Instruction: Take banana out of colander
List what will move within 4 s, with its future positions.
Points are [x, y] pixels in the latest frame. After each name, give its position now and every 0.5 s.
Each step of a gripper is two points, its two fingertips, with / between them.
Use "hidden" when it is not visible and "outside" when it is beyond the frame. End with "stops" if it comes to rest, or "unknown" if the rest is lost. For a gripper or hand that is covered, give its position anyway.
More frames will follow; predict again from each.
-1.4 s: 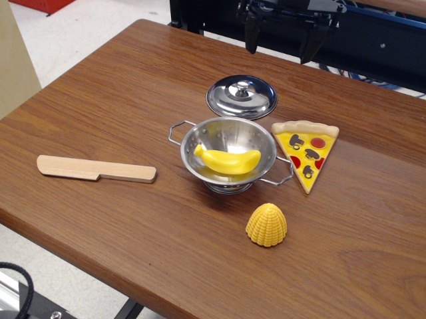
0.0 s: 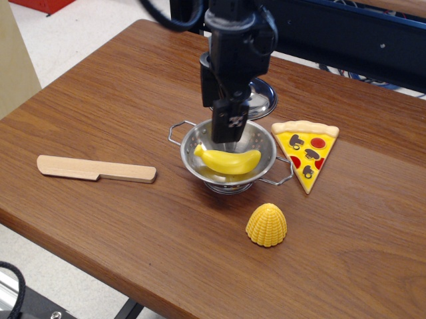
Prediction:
yellow toy banana: [228, 161] [228, 161] [228, 161] [227, 162] [229, 149] [219, 104] [186, 65] [170, 84] [177, 90]
black robot gripper: [210, 107]/[226, 142] [222, 119]/[220, 156] [229, 135]/[224, 171] [230, 154]/[227, 179] [233, 145]/[231, 164] [219, 101]/[224, 117] [181, 65]/[194, 78] [165, 84]/[178, 96] [172, 90]/[184, 102]

